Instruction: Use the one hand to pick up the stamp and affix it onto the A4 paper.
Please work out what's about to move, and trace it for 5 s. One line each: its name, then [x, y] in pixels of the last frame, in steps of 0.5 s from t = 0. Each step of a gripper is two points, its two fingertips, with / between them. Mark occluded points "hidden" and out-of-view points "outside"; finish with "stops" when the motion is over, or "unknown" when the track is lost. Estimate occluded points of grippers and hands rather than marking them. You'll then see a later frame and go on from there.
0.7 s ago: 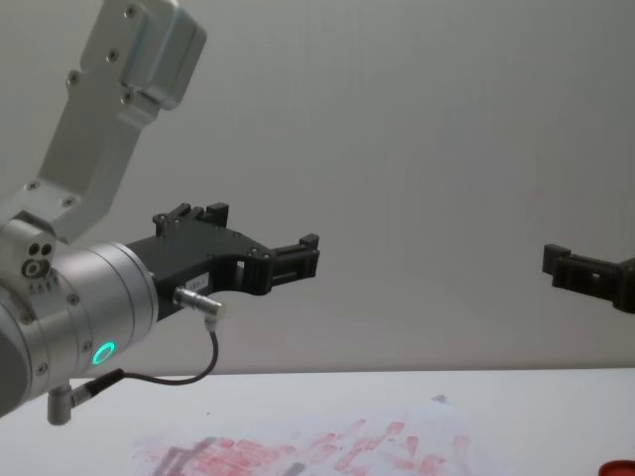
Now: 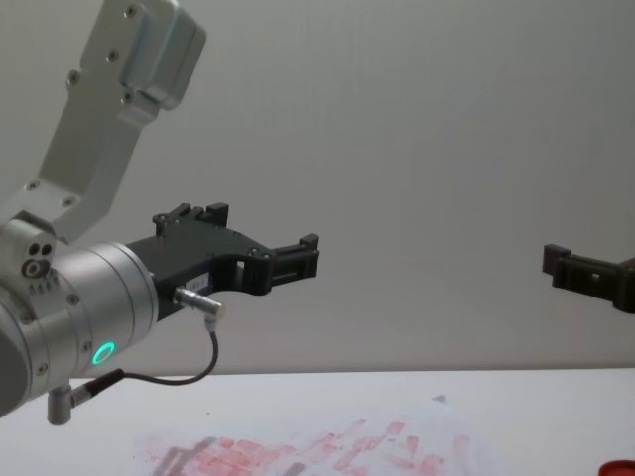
wooden stamp: hidden hidden hidden hidden hidden hidden hidden hidden [633, 450] [615, 419] [592, 381]
robot's right gripper: [540, 264]/[628, 247] [540, 264]/[628, 248] [567, 272]/outside [628, 293]/outside outside [632, 399]/outside [615, 457]/outside [602, 473]/outside [616, 473]/outside [622, 474]/outside [588, 420]/[606, 416]

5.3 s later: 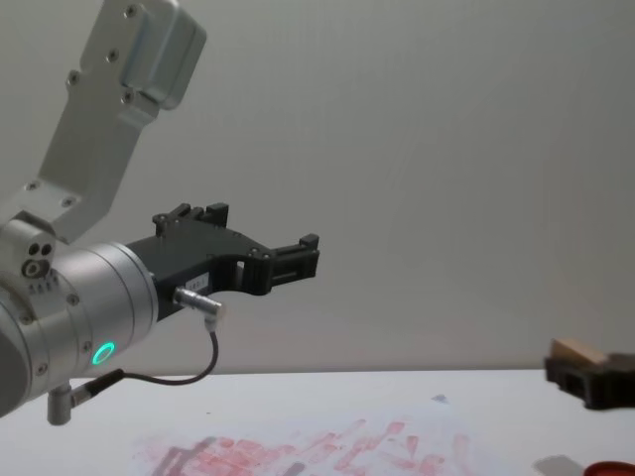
wooden stamp: [577, 358] [488, 327] [425, 391] [412, 454] [413, 461] [410, 431] [422, 343] [500, 301] [570, 339] [625, 374] [626, 402]
robot's right gripper: [540, 370]/[557, 366] [452, 343]/[467, 339] [393, 409]/[407, 405] [385, 474]/[398, 470] outside [383, 453]/[396, 445] [389, 361]/[402, 354] [465, 314]/[480, 309] [565, 342]/[582, 339] [595, 395]/[613, 392] [603, 437]/[621, 432]

